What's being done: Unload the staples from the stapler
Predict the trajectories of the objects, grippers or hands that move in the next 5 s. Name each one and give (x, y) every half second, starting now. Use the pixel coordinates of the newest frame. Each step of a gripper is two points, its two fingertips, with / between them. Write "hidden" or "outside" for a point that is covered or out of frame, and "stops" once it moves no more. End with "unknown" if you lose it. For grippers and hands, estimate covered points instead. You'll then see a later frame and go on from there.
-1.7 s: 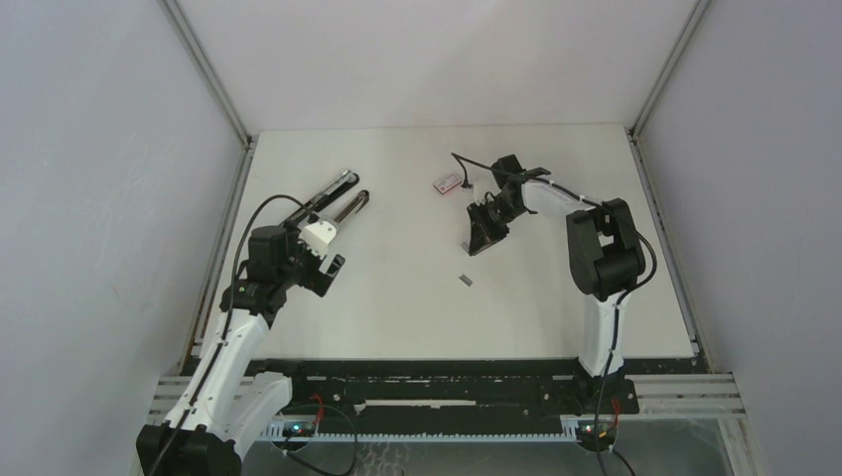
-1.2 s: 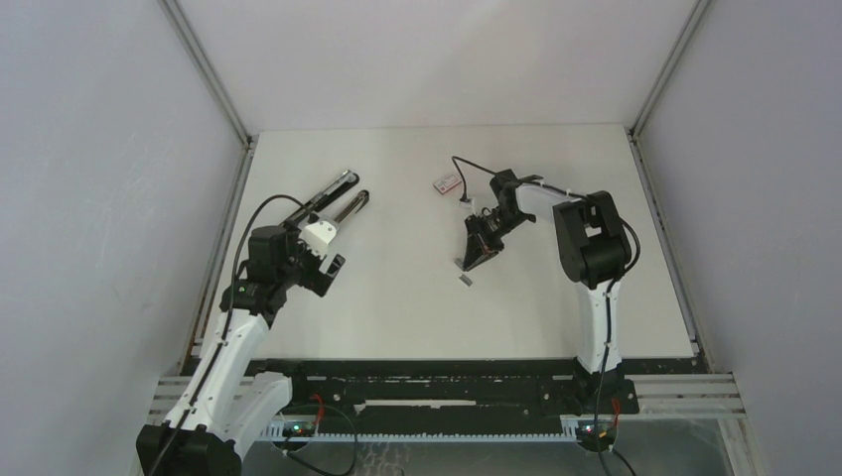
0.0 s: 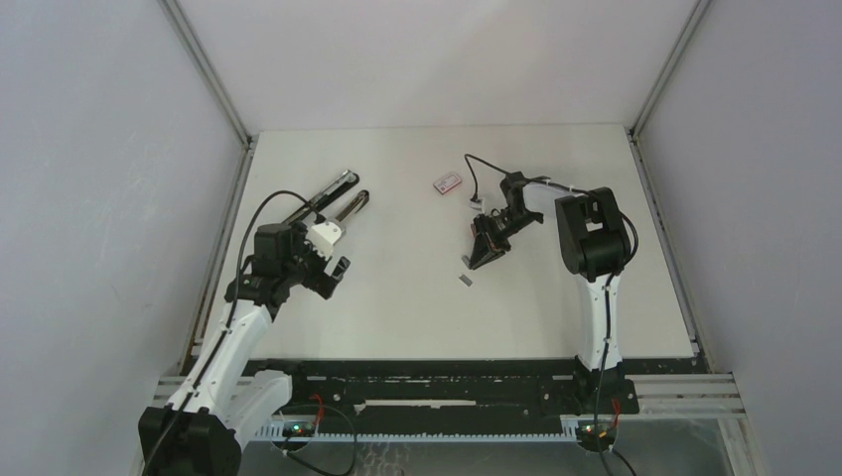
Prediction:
robot's right gripper: (471, 266)/(473, 266) (473, 265)/(475, 265) (473, 264)/(476, 265) (475, 263)/(477, 264) (480, 256)/(485, 257) (470, 258)/(480, 254) (465, 262)/(475, 254) (466, 255)/(476, 247) (465, 262)/(473, 255) stops

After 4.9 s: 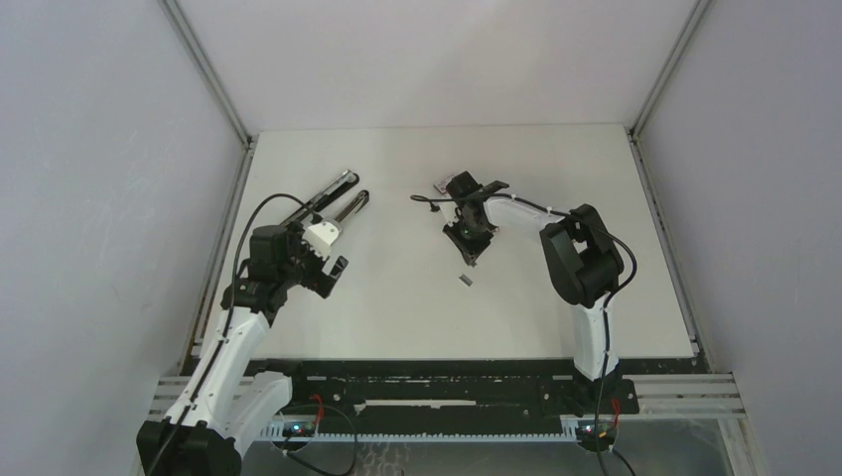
grey staple strip: (471, 260) (472, 256) (483, 229) stops
robot's right gripper: (468, 263)/(470, 260) (471, 258)/(473, 256) (483, 230)/(486, 229) (483, 218)/(487, 217) (479, 223)/(483, 222) stops

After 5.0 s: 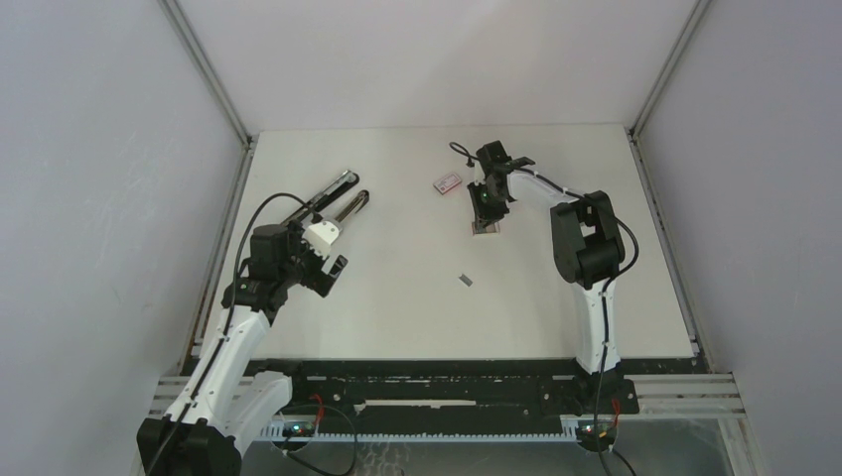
robot's right gripper: (478, 227)/(482, 226) (478, 227)/(482, 226) (473, 227)/(480, 226) (475, 223)/(482, 221) (475, 201)/(485, 197) (476, 213)/(486, 209) (478, 216)/(488, 211) (479, 219)/(489, 214) (478, 209)/(492, 202) (473, 247)/(485, 237) (475, 267)/(486, 256)

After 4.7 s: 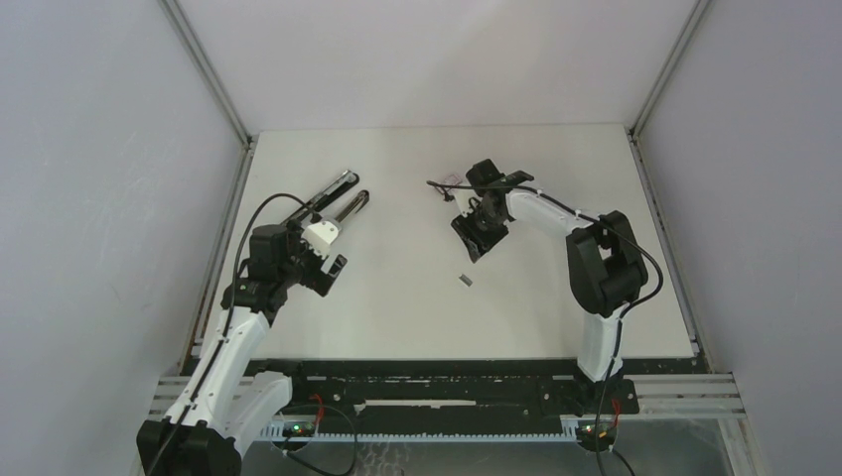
robot's right gripper: (474, 259)/(485, 250) (473, 268)/(484, 257) (470, 271)/(481, 260) (468, 275)/(479, 264) stops

